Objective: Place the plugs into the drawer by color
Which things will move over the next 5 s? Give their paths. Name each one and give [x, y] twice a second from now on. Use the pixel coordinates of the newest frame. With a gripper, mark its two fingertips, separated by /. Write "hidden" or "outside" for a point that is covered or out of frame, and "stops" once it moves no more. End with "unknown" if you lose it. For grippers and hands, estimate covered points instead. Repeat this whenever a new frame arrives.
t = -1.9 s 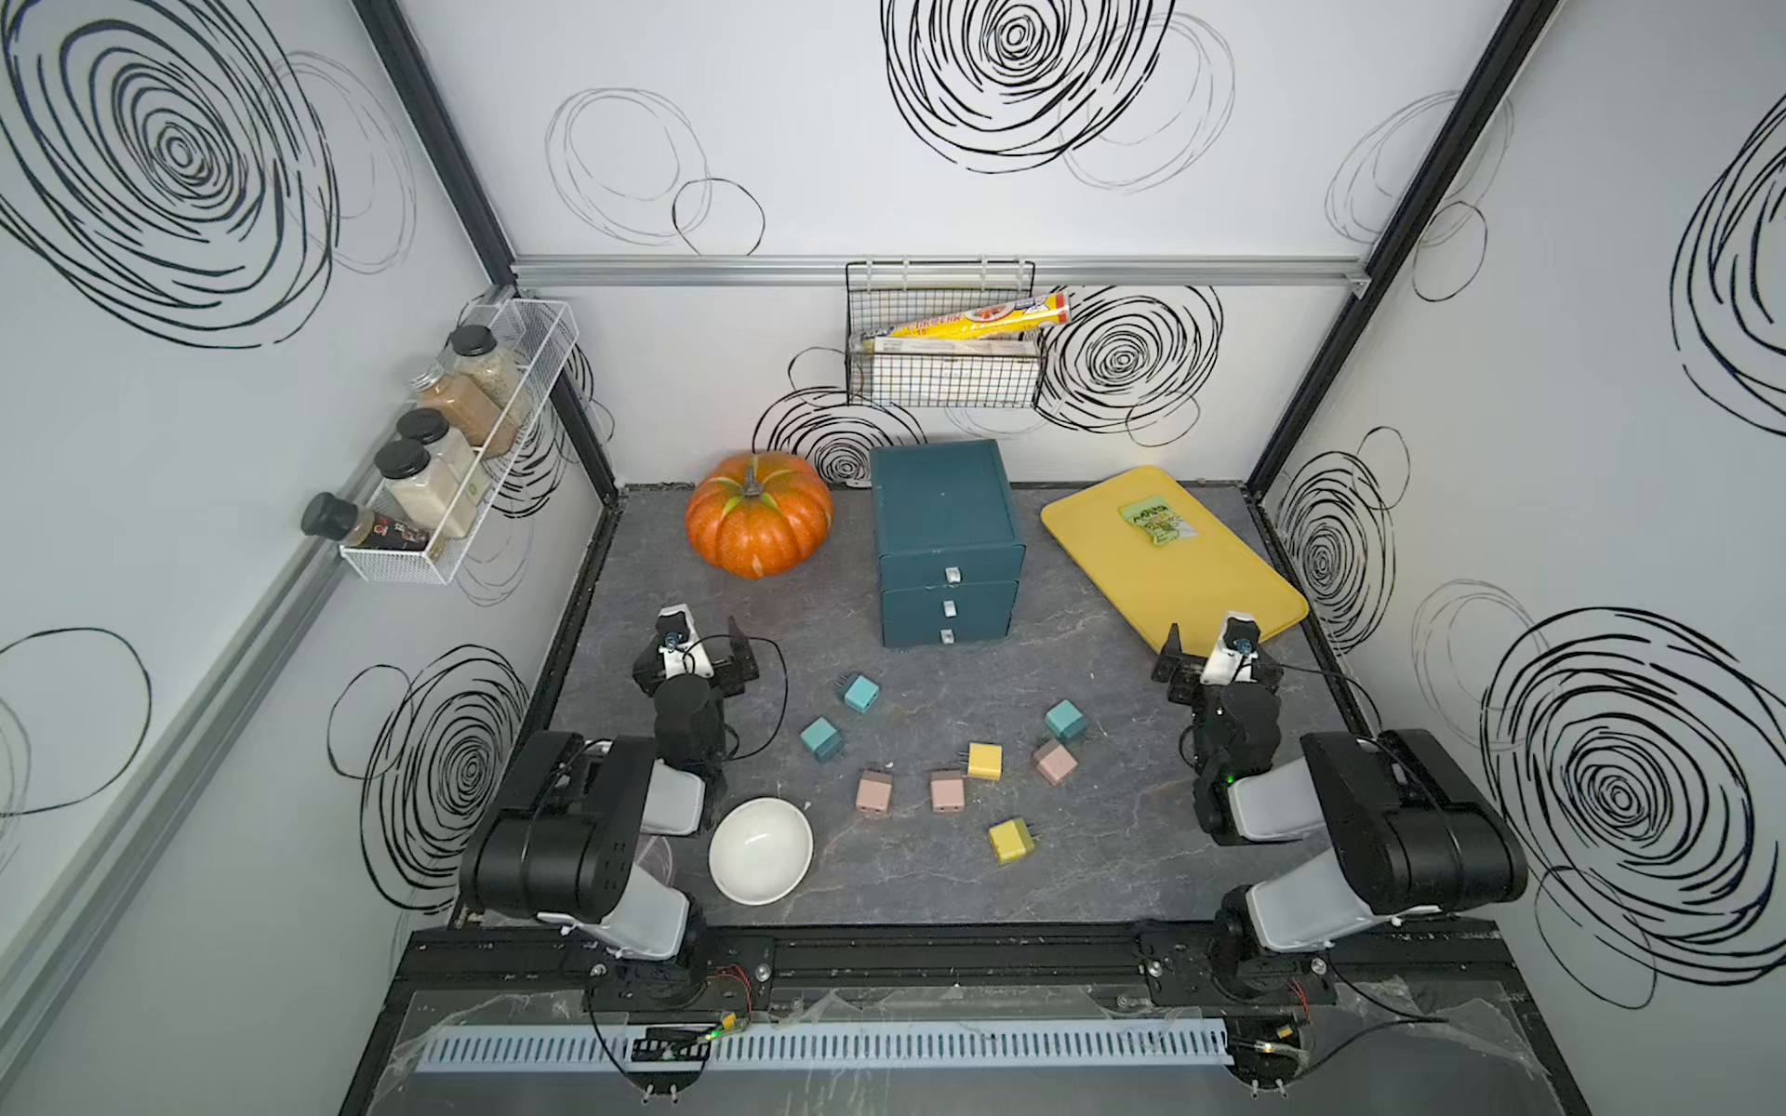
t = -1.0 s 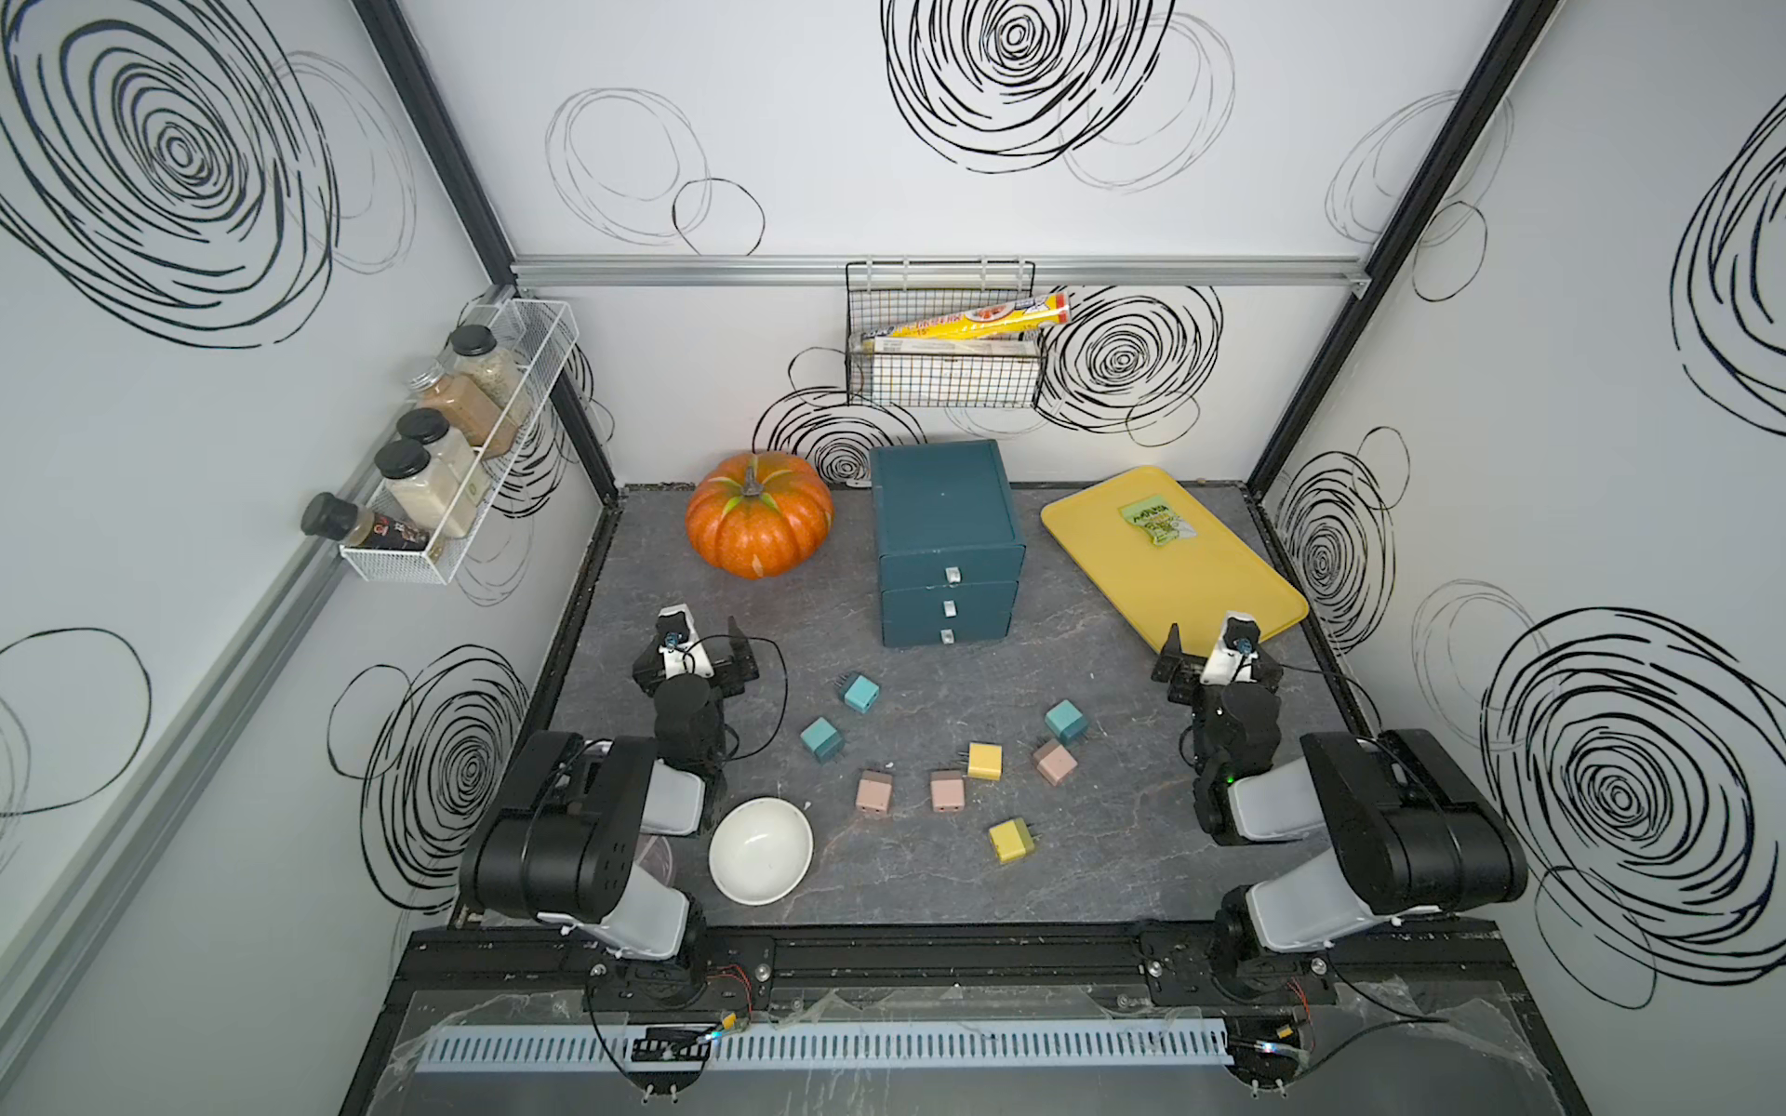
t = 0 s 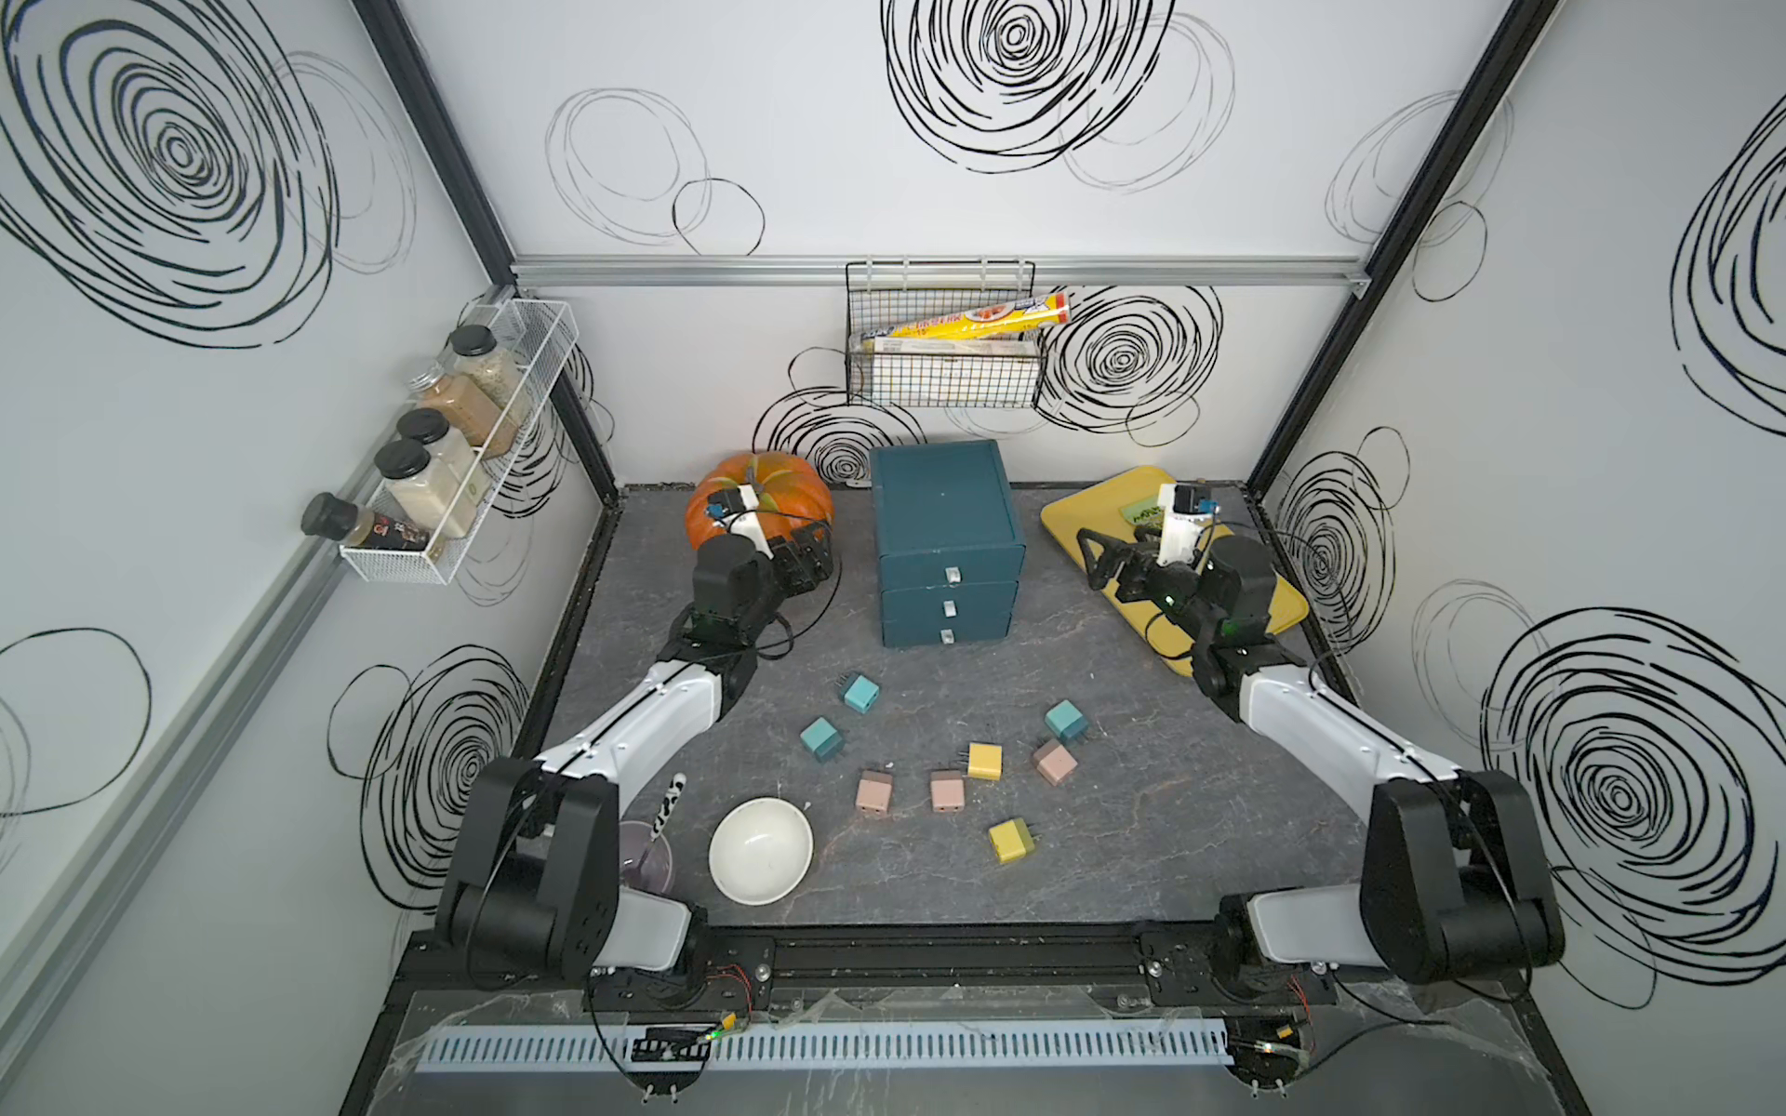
teal top drawer: [949, 530] [949, 530] [949, 533] [954, 552] [952, 552] [952, 552] [952, 552] [952, 552] [952, 552] [949, 567] [946, 585]
robot's left gripper: [785, 540]/[828, 525] [854, 510]/[886, 501] [872, 505]/[891, 500] [884, 521]/[901, 516] [863, 536]/[895, 523] [911, 643]/[929, 630] [941, 629]/[953, 617] [950, 616]/[959, 606] [949, 600]/[957, 591] [955, 596]/[956, 594] [951, 635]/[952, 634]
robot's right gripper: [1080, 532]/[1135, 528] [1000, 497]/[1029, 491] [991, 503]/[1009, 499] [1004, 532]/[1023, 527] stops

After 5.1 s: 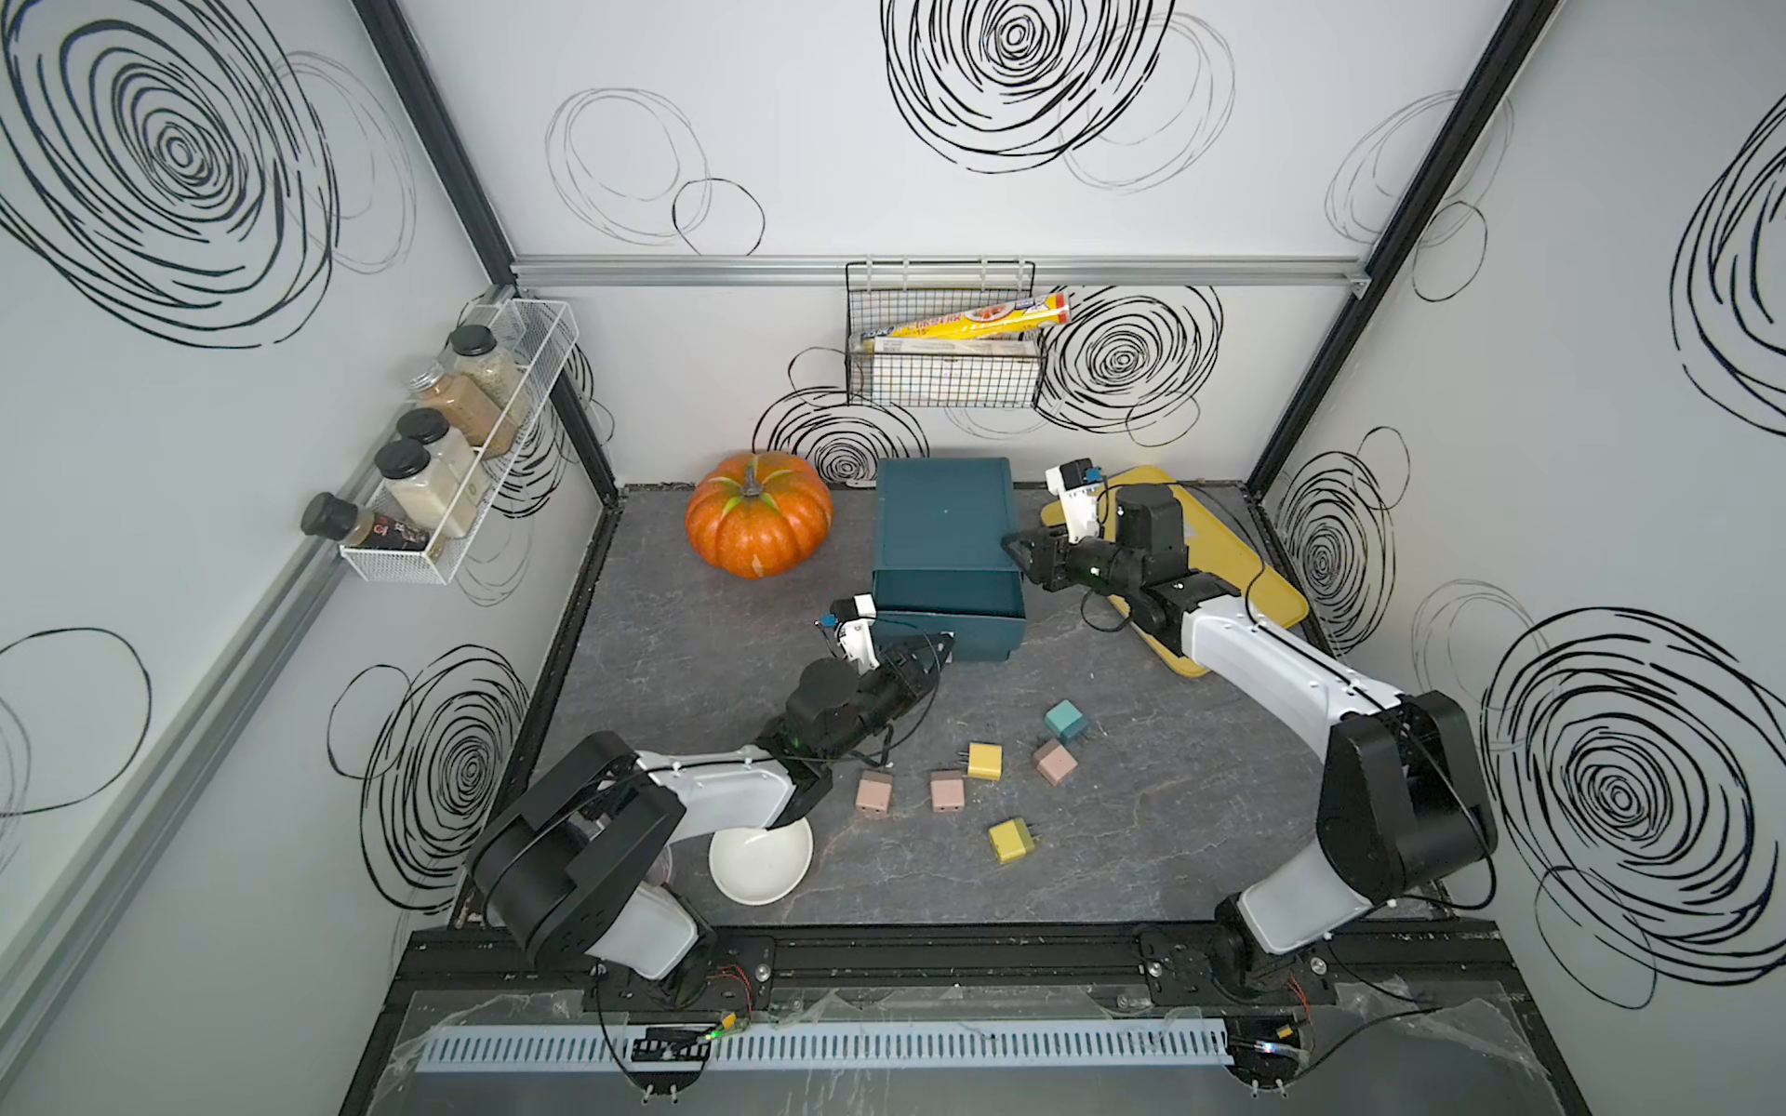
robot's left gripper: [951, 643]/[953, 642] [946, 670]/[948, 669] [947, 676]/[948, 675] [946, 685]/[951, 682] [929, 703]/[952, 692] [849, 683]/[891, 672] [814, 682]/[856, 679] stops
robot's right gripper: [1002, 543]/[1019, 539] [1002, 543]/[1019, 538] [1001, 542]/[1018, 538] [1003, 540]/[1020, 536] [1000, 539]/[1021, 534] [1013, 557]/[1038, 552] [1065, 657]/[1092, 654] [1049, 751]/[1083, 747] [1042, 767]/[1085, 760] [1037, 766]/[1072, 758] [1036, 755]/[1063, 749]

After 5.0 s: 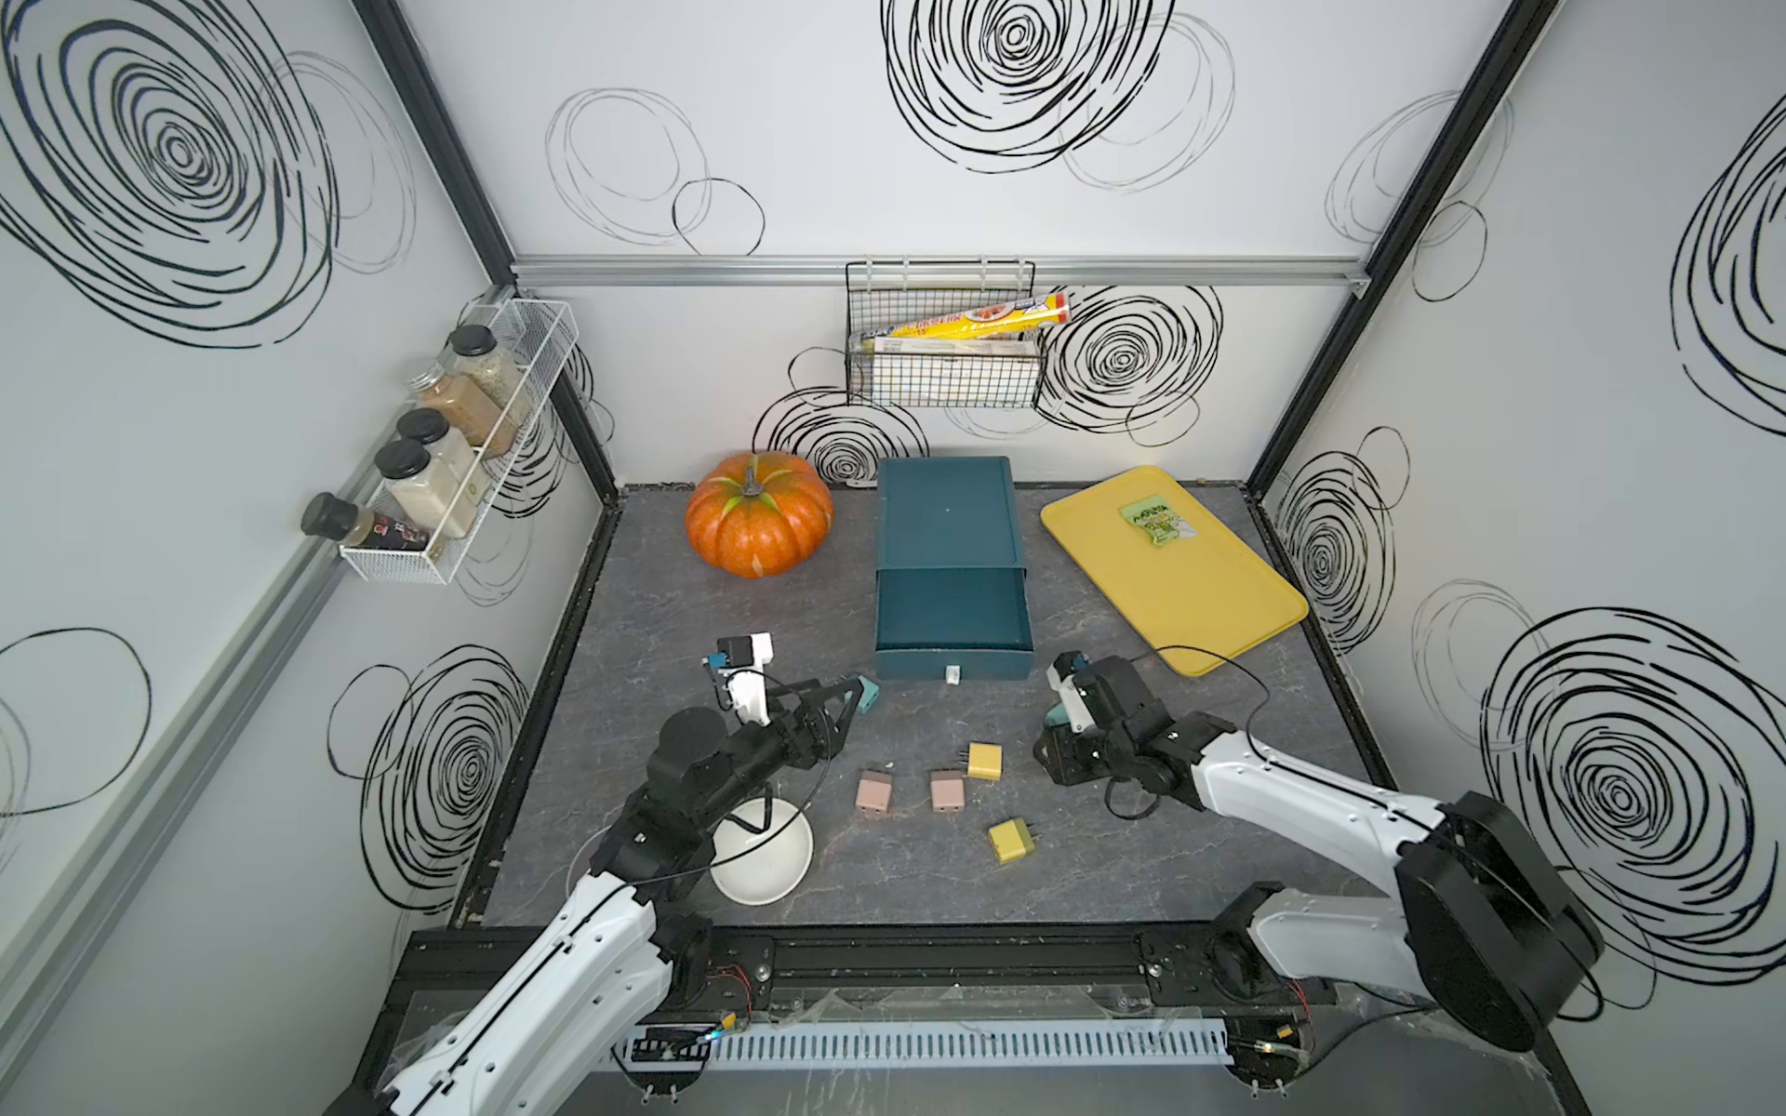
pink plug: hidden [1077, 661] [1061, 583] [968, 608] [960, 614] hidden hidden hidden hidden [957, 619] [957, 619]
robot's left gripper: [819, 684]/[860, 685] [829, 675]/[854, 667] [829, 639]/[855, 634] [840, 655]/[870, 650] [849, 665]/[883, 660] [850, 666]/[886, 662] [850, 667]/[888, 662] [846, 670]/[887, 663] [854, 704]/[906, 706] [837, 791]/[904, 805] [846, 797]/[897, 810]
robot's right gripper: [1036, 753]/[1063, 746] [1063, 663]/[1089, 663] [1042, 589]/[1066, 584] [951, 624]/[977, 614] [945, 620]/[972, 609] [946, 622]/[973, 611] [945, 621]/[973, 609] [936, 603]/[975, 587] [985, 604]/[1025, 583] [1020, 676]/[1057, 651] [1030, 670]/[1068, 646]

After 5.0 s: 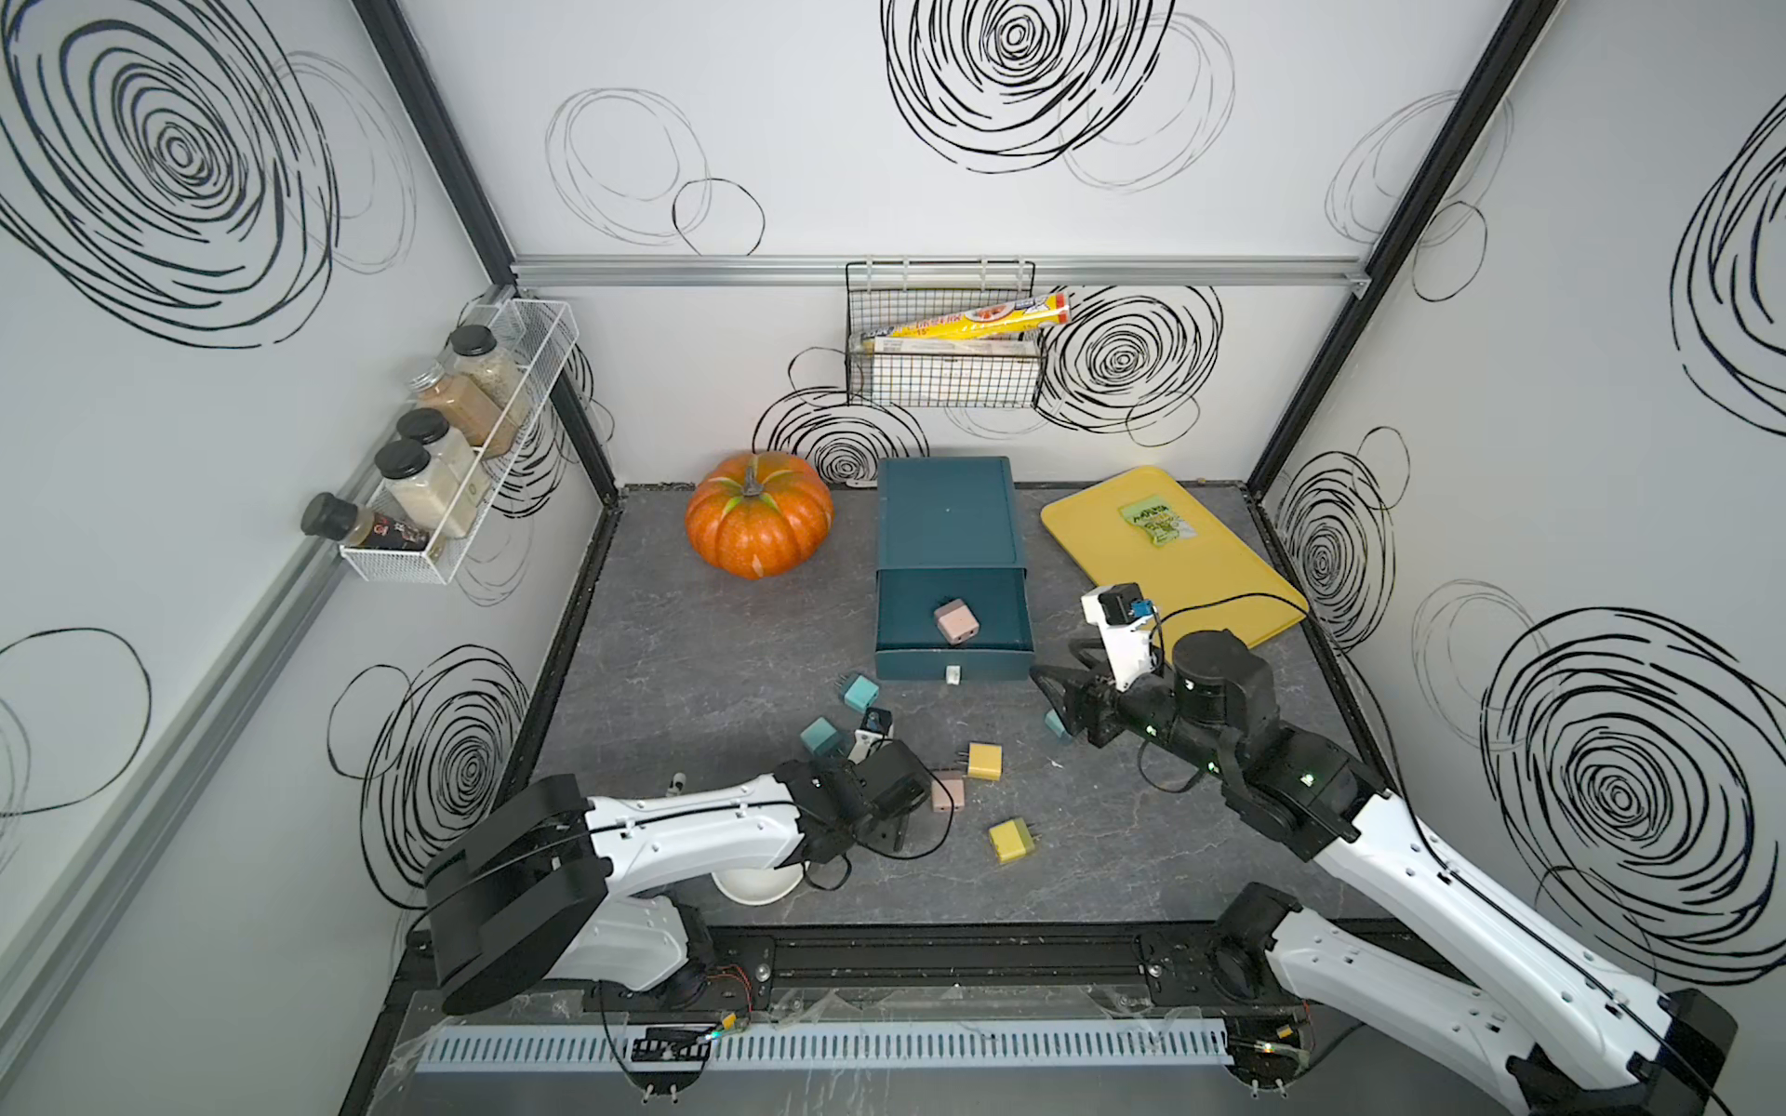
robot's left gripper: [846, 797]/[897, 810] [860, 790]/[896, 799] [864, 786]/[897, 793] [913, 784]/[942, 795] [914, 645]/[951, 650] [897, 620]/[933, 624] [905, 618]/[940, 623] [907, 616]/[943, 622] [905, 613]/[949, 620] [912, 592]/[960, 598] [844, 619]/[896, 622]
robot's right gripper: [1030, 670]/[1068, 646] [1034, 667]/[1072, 644] [1036, 667]/[1073, 645] [1036, 667]/[1072, 644] [1034, 666]/[1069, 642] [1031, 668]/[1065, 645] [1024, 671]/[1059, 648] [1023, 671]/[1058, 648] [1023, 671]/[1059, 648] [1022, 672]/[1058, 649] [973, 764]/[999, 739]

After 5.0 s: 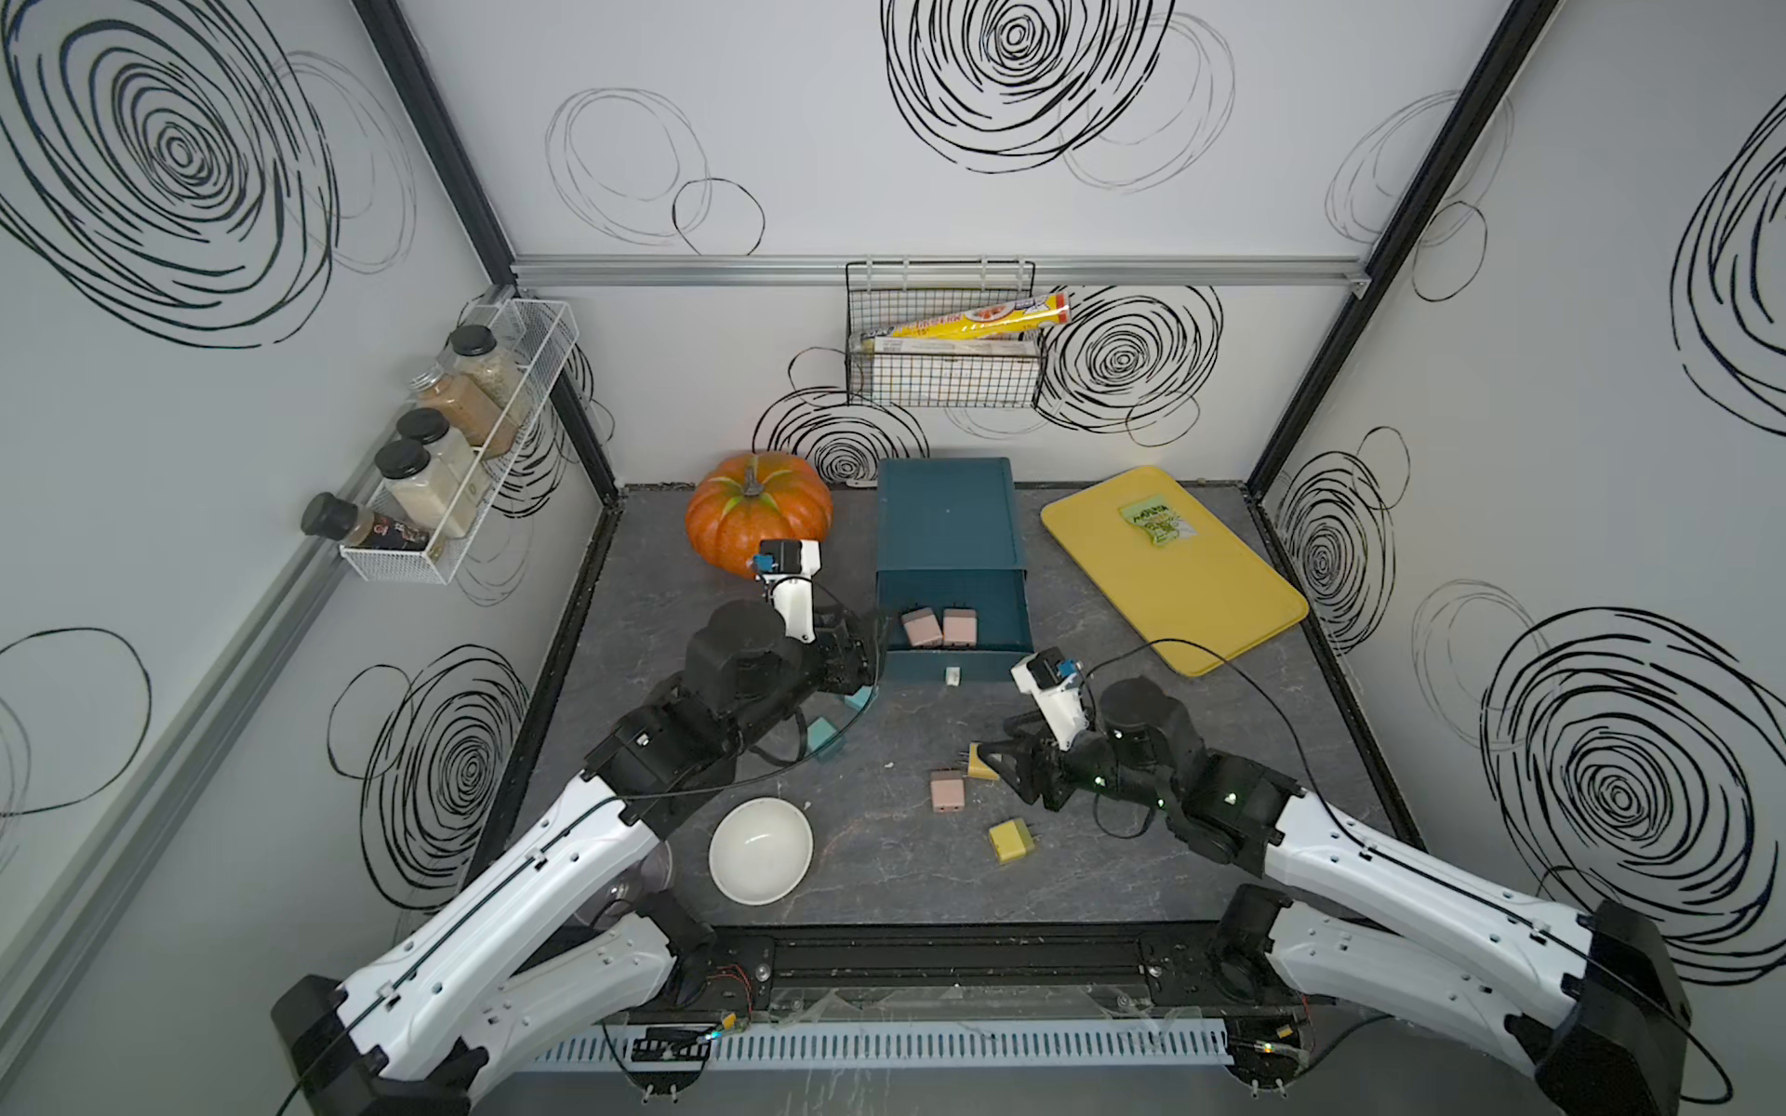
pink plug: [946, 792] [946, 792] [946, 792] hidden hidden [929, 706] [941, 667] hidden hidden hidden hidden
robot's left gripper: [845, 611]/[897, 614] [820, 646]/[868, 651] [815, 644]/[865, 648] [810, 646]/[861, 648] [810, 646]/[861, 648] [811, 646]/[862, 648] [818, 649]/[869, 651] [830, 654]/[882, 657] [849, 666]/[901, 671] stops
robot's right gripper: [977, 753]/[1003, 728] [955, 839]/[991, 811] [931, 825]/[971, 799] [916, 807]/[956, 784] [917, 796]/[946, 780] [907, 766]/[933, 746] [938, 607]/[968, 594] [957, 597]/[987, 587] stops

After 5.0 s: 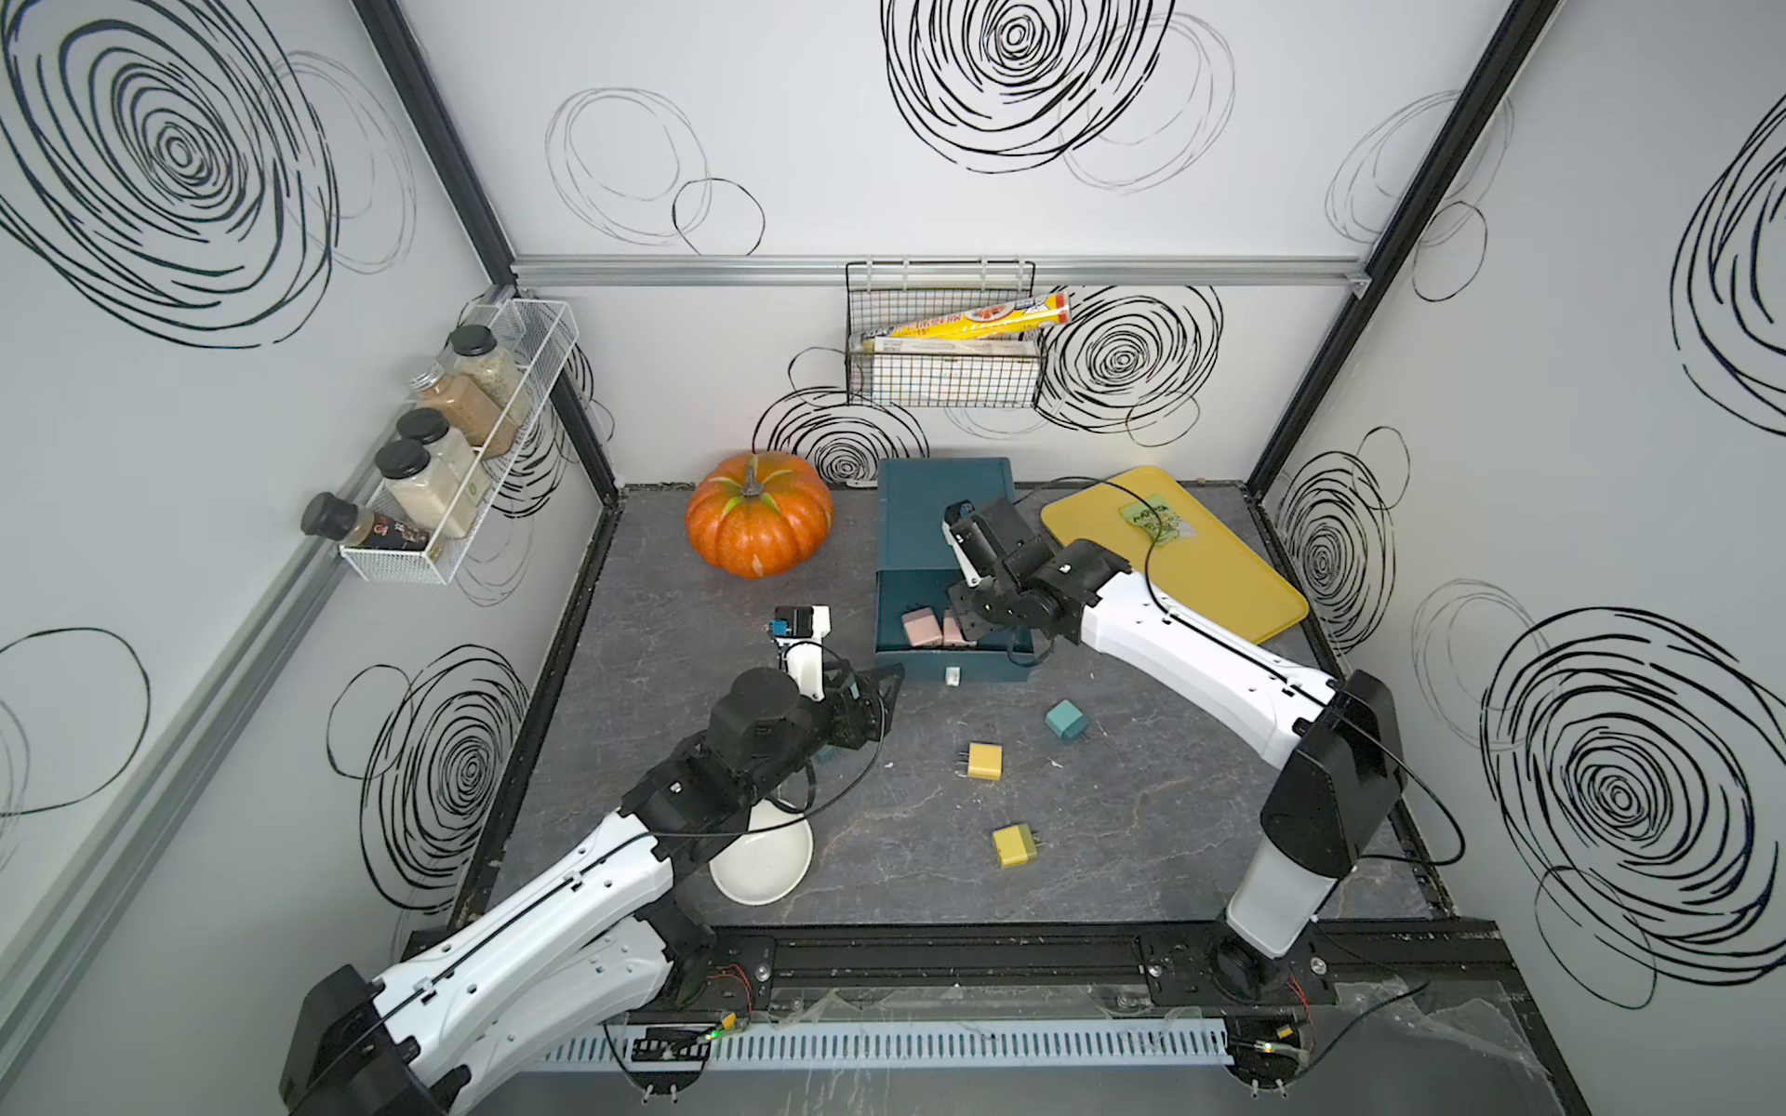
teal top drawer: [952, 622] [952, 622] [952, 622] [952, 622] [952, 622] [954, 614] [949, 555] stops
robot's left gripper: [848, 665]/[901, 669] [844, 663]/[901, 668] [837, 654]/[895, 657] [823, 545]/[873, 532] [861, 550]/[897, 542] [873, 546]/[896, 542] [877, 546]/[898, 542] [866, 547]/[896, 540] [823, 596]/[859, 581] [881, 676]/[902, 661] [928, 670]/[946, 656]
robot's right gripper: [957, 605]/[987, 593] [956, 606]/[991, 592] [957, 598]/[991, 584] [976, 621]/[1004, 602] [962, 706]/[980, 686] [960, 677]/[982, 662] [946, 605]/[972, 592] [942, 602]/[969, 589] [1025, 537]/[1062, 529] [1004, 553]/[1032, 549] [1004, 552]/[1030, 549]

